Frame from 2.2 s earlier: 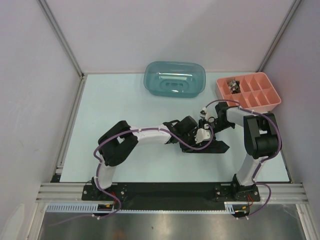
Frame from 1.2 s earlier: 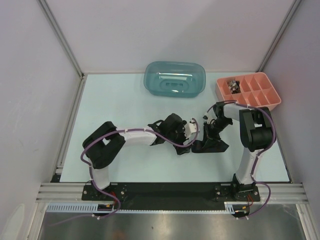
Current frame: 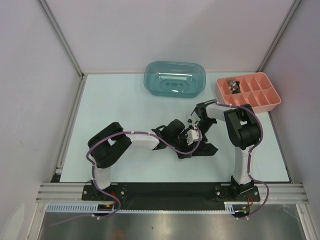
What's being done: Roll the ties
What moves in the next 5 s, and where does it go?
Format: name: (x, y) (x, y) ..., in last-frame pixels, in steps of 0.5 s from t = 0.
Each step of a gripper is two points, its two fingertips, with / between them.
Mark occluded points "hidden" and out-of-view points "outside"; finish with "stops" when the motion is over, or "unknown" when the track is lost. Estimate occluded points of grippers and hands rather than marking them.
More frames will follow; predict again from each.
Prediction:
black tie: (200, 148) (193, 147) (190, 146) stops
robot's left gripper: (189, 145)/(192, 156) (182, 144)/(185, 155) (178, 141)/(181, 153) (175, 143)/(177, 155) (178, 143)/(180, 150) stops
robot's right gripper: (190, 152)/(190, 152) (182, 150)/(182, 150) (179, 149)/(179, 149) (179, 149)/(179, 149) (178, 149)/(178, 149) (181, 145)/(182, 146) (186, 135)/(188, 137) (182, 141)/(184, 143) (180, 140)/(183, 143) (179, 141)/(181, 143) (180, 143)/(180, 143)

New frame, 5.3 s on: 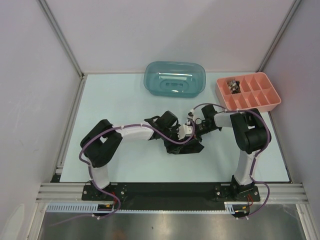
robot's left gripper: (176, 142)/(178, 152) (173, 141)/(176, 153) (178, 138)/(181, 152) (186, 142)/(187, 150) (185, 142)/(186, 148) (185, 143)/(186, 149) (181, 139)/(185, 152) (180, 138)/(184, 152) (177, 139)/(186, 148) (178, 139)/(186, 149) (187, 138)/(187, 155)
robot's right gripper: (182, 145)/(182, 145) (185, 145)/(185, 145) (190, 145)/(190, 145) (189, 146)/(189, 146) (193, 139)/(197, 141) (189, 142)/(190, 142) (193, 144)/(193, 144) (198, 146)/(198, 146) stops

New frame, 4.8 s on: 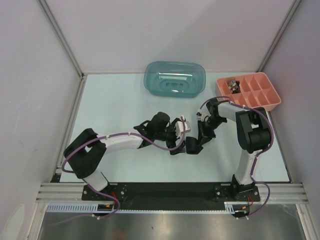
robot's left gripper: (182, 136)/(186, 151) (188, 135)/(189, 152) (192, 137)/(192, 151) (191, 143)/(191, 150) (191, 143)/(191, 151) (190, 144)/(190, 151) (189, 144)/(189, 151) (189, 144)/(189, 151) (190, 144)/(189, 151) (190, 144)/(189, 151) (188, 141)/(189, 154)
robot's right gripper: (197, 146)/(197, 146) (197, 146)/(197, 146) (197, 146)/(197, 146) (196, 146)/(196, 146) (198, 138)/(206, 142) (193, 142)/(200, 147) (192, 141)/(199, 147) (191, 141)/(198, 146) (190, 143)/(196, 147) (192, 146)/(194, 148) (193, 146)/(194, 146)

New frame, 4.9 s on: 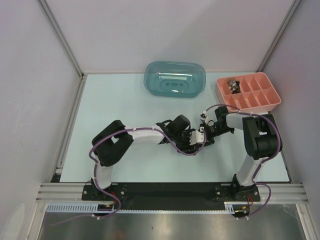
black tie: (193, 145) (191, 141) (229, 92) (243, 83) (237, 90) (232, 93) (231, 102) stops
robot's left gripper: (189, 143)/(189, 151) (181, 129)/(184, 145) (169, 128)/(173, 144) (163, 133)/(169, 148) (162, 134)/(168, 148) (162, 134)/(168, 148) (162, 134)/(168, 148) (162, 134)/(168, 149) (162, 135)/(168, 149) (160, 135)/(167, 149) (152, 121)/(161, 132)
robot's right gripper: (193, 147)/(193, 147) (195, 139)/(195, 140) (227, 92)/(228, 92) (247, 85)/(248, 85) (239, 95)/(241, 95) (236, 94)/(237, 94) (234, 103)/(235, 103) (230, 107)/(234, 106) (228, 104)/(235, 102) (230, 102)/(232, 102) (229, 94)/(243, 92)

